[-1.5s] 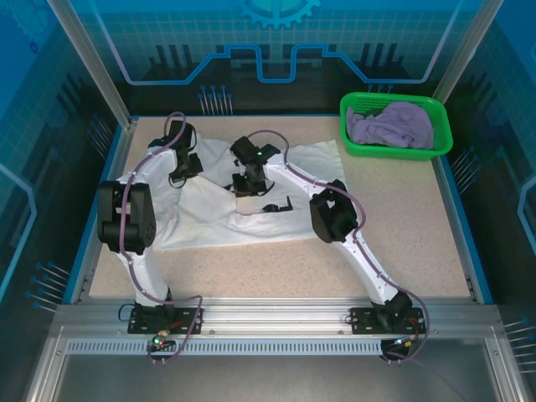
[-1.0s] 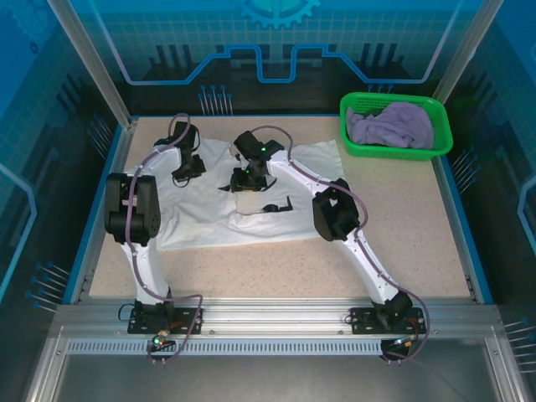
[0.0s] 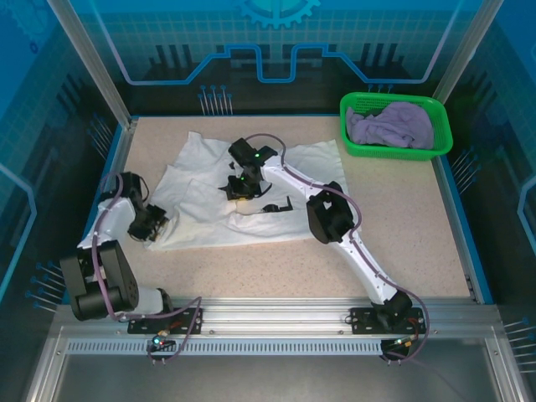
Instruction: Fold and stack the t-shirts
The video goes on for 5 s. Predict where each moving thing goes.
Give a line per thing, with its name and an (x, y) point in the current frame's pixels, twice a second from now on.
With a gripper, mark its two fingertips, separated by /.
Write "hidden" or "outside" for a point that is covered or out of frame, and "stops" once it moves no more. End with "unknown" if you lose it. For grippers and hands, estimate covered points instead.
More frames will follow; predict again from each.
white t-shirt with black print: (245, 195) (243, 196) (242, 197) (243, 198) (246, 204) (249, 215) (255, 220) stops
robot's left gripper: (158, 234)/(163, 227) (158, 253)/(163, 243) (146, 261)/(155, 243) (179, 218)/(191, 206) (179, 248)/(192, 235) (181, 261)/(195, 246) (170, 217)/(191, 194) (189, 156)/(210, 141) (192, 149)/(208, 141) (201, 146)/(215, 139) (203, 145)/(217, 139)
robot's right gripper: (231, 200)/(237, 200) (234, 199)/(235, 199) (238, 176)/(249, 177) (317, 198)/(326, 201) (334, 230)/(341, 235) (353, 259)/(359, 267) (360, 217)/(375, 232) (346, 177)/(366, 185) (342, 179)/(360, 186) stops

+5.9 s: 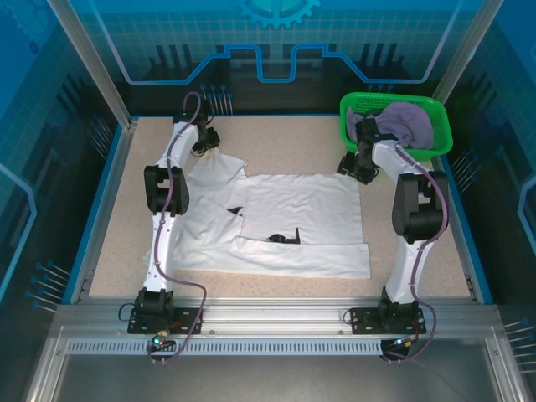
white t-shirt with black print: (255, 220) (255, 220) (255, 220) (255, 220) (255, 220) (255, 220) (255, 220) (255, 220) (256, 221) (257, 226) (258, 232)
robot's left gripper: (206, 150)/(212, 147) (209, 148)/(210, 148) (213, 141)/(213, 141) (214, 149)/(214, 149) (216, 149)/(216, 149) (215, 151)/(215, 150) (213, 151)/(214, 151) (212, 151)/(213, 151) (209, 157)/(209, 156) (192, 180)/(192, 180) (182, 208)/(182, 208)
robot's right gripper: (342, 174)/(355, 180) (345, 174)/(356, 179) (352, 171)/(360, 175) (353, 175)/(362, 179) (353, 171)/(361, 176) (353, 168)/(359, 173) (352, 172)/(357, 175) (351, 177)/(352, 177) (348, 177)/(348, 177) (351, 180)/(352, 180) (365, 196)/(365, 197)

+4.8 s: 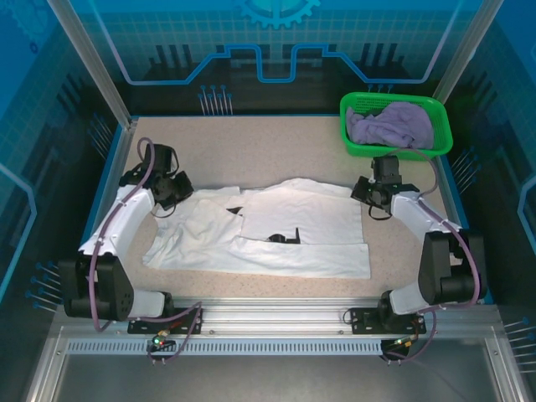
robot's left gripper: (186, 194)/(186, 193) (177, 217)/(177, 216) (150, 202)/(164, 187) (167, 197)/(179, 187) (168, 197)/(177, 190) (175, 191)/(179, 187) (173, 185)/(173, 184) (165, 169)/(171, 161) (171, 180)/(179, 170) (194, 215)/(201, 208) (193, 218)/(199, 211)
robot's right gripper: (359, 191)/(359, 192) (367, 202)/(368, 202) (376, 210)/(383, 216) (337, 189)/(342, 192) (342, 195)/(347, 198) (348, 202)/(353, 205) (355, 203)/(359, 207) (353, 195)/(362, 203) (297, 175)/(307, 180) (220, 220)/(227, 218) (220, 223)/(230, 221)

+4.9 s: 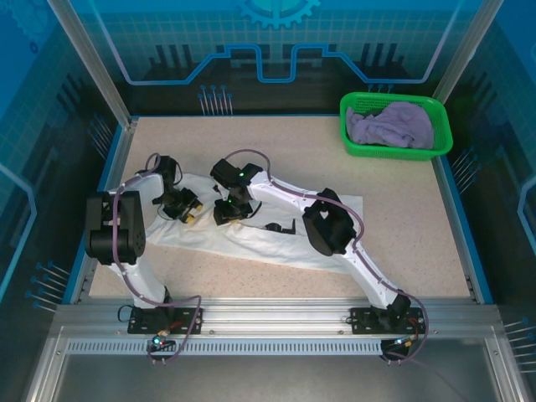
white t-shirt with black print: (255, 223) (255, 223) (255, 223) (255, 223) (255, 222) (255, 221) (255, 219) (256, 216) (261, 211) (261, 210) (265, 208)
robot's left gripper: (193, 218)/(199, 211) (193, 218)/(199, 211) (193, 218)/(199, 211) (192, 217)/(198, 211) (189, 216)/(196, 209) (185, 194)/(194, 184) (194, 186)/(199, 181) (202, 164)/(208, 159) (223, 140)/(235, 129) (196, 166)/(203, 158) (205, 165)/(212, 159)
robot's right gripper: (221, 224)/(231, 222) (220, 221)/(230, 219) (225, 218)/(227, 218) (226, 217)/(227, 217) (231, 219)/(233, 219) (241, 212)/(250, 212) (317, 194)/(324, 196) (330, 210)/(338, 215) (318, 212)/(331, 217) (265, 228)/(275, 225) (263, 243)/(272, 240)

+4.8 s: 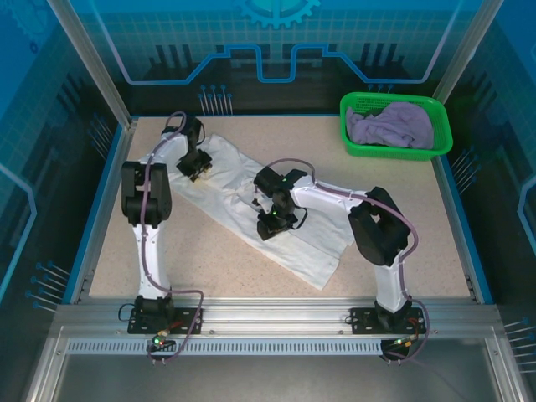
white t-shirt with black print: (261, 210) (271, 205) (280, 207) (280, 207) (279, 207) (272, 203) (267, 199) stops
robot's left gripper: (197, 179)/(205, 173) (228, 151)/(237, 145) (237, 147)/(250, 136) (223, 136)/(231, 128) (238, 177)/(246, 172) (245, 158)/(255, 153) (222, 147)/(243, 135) (223, 249)/(236, 242) (231, 286)/(243, 280) (235, 286)/(243, 282) (242, 280)/(243, 280)
robot's right gripper: (265, 238)/(274, 234) (252, 241)/(261, 238) (212, 232)/(223, 228) (314, 220)/(323, 222) (318, 238)/(326, 240) (291, 240)/(299, 243) (281, 226)/(294, 229) (315, 258)/(327, 262) (311, 261)/(321, 265) (311, 262)/(319, 264) (316, 264)/(317, 264)

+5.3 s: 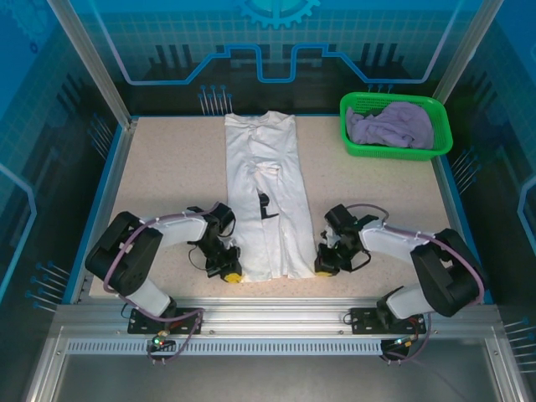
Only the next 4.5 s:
white t-shirt with black print: (267, 200) (271, 209) (271, 190) (270, 176) (269, 174) (269, 174) (268, 176) (269, 188) (273, 199) (276, 203)
robot's left gripper: (238, 281)/(239, 281) (230, 287)/(230, 286) (232, 235)/(233, 234) (233, 182)/(234, 182) (228, 180)/(234, 176) (236, 177)/(243, 173) (240, 220)/(246, 217) (227, 240)/(235, 237) (217, 227)/(229, 222) (251, 208)/(255, 206)
robot's right gripper: (317, 273)/(318, 274) (321, 289)/(321, 289) (324, 236)/(325, 236) (307, 181)/(307, 181) (307, 176)/(311, 179) (298, 176)/(307, 181) (294, 218)/(301, 222) (296, 235)/(304, 238) (300, 246)/(311, 249) (303, 208)/(307, 210)

